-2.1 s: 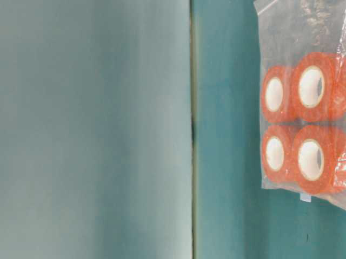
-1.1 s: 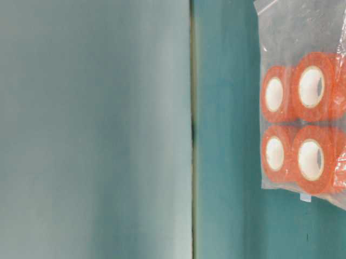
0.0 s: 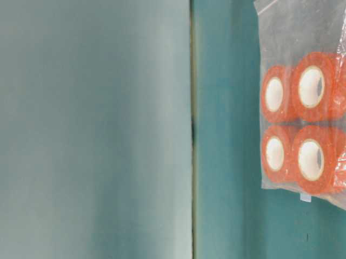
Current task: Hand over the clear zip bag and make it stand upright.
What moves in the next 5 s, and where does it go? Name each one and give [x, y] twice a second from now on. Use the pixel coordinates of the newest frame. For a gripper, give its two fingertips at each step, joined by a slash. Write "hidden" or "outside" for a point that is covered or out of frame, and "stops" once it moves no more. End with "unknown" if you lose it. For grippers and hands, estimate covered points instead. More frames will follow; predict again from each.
clear zip bag with orange tape rolls: [312, 100] [312, 100] [312, 100] [312, 100] [312, 100] [312, 100] [294, 102] [248, 90] [208, 81] [197, 94] [187, 107]
left gripper: outside outside [272, 27]/[317, 9] [282, 36]/[316, 16] [299, 26]/[313, 18] [309, 24]/[312, 22] [261, 41]/[264, 39] [184, 61]/[186, 59] [136, 77]/[137, 74] [128, 89]/[129, 87] [121, 102]/[122, 100]

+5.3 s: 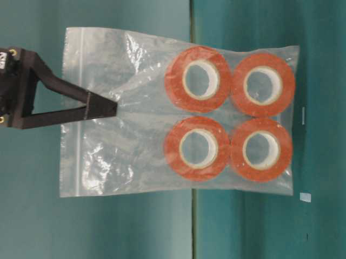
clear zip bag with orange tape rolls: [180, 114] [192, 114] [194, 113] [199, 113] [199, 112] [200, 112] [200, 111] [201, 109] [204, 113] [205, 112] [204, 105]
left gripper: [116, 110]/[117, 108] [128, 108]/[129, 106] [131, 110]/[132, 108] [138, 110]/[139, 108] [140, 110]/[141, 108] [142, 110]/[144, 108] [145, 108]/[146, 107] [149, 106]/[150, 105] [153, 105]/[154, 103] [156, 103]/[157, 102] [157, 101]/[158, 100]
right gripper: outside outside outside outside outside [226, 215]/[218, 210] [270, 157]/[256, 160] [294, 118]/[278, 126] [288, 129]/[275, 133] [284, 129]/[274, 133] [283, 119]/[275, 124]

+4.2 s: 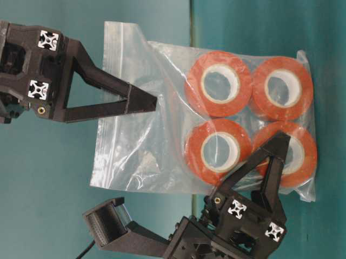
clear zip bag with orange tape rolls: [205, 115] [205, 108] [204, 106] [204, 108] [204, 109] stops
left gripper: [156, 104]/[157, 103] [157, 102]/[158, 101] [158, 101]/[160, 99] [139, 100]/[139, 97] [94, 75]/[95, 73] [54, 31]/[58, 30] [50, 13]/[54, 12] [52, 4]/[56, 2] [52, 5]/[56, 4] stops
right gripper: [284, 134]/[274, 137] [283, 124]/[274, 128] [284, 123]/[278, 126] [285, 127]/[280, 129] stops

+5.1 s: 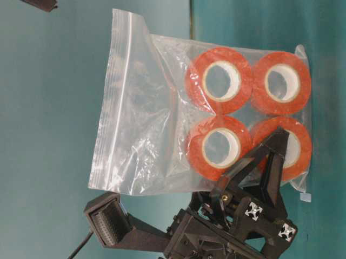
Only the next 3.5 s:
left gripper: [53, 7]/[57, 6] [55, 7]/[59, 6] [58, 5]/[62, 5] [62, 4]/[67, 4] [62, 6]/[67, 6] stops

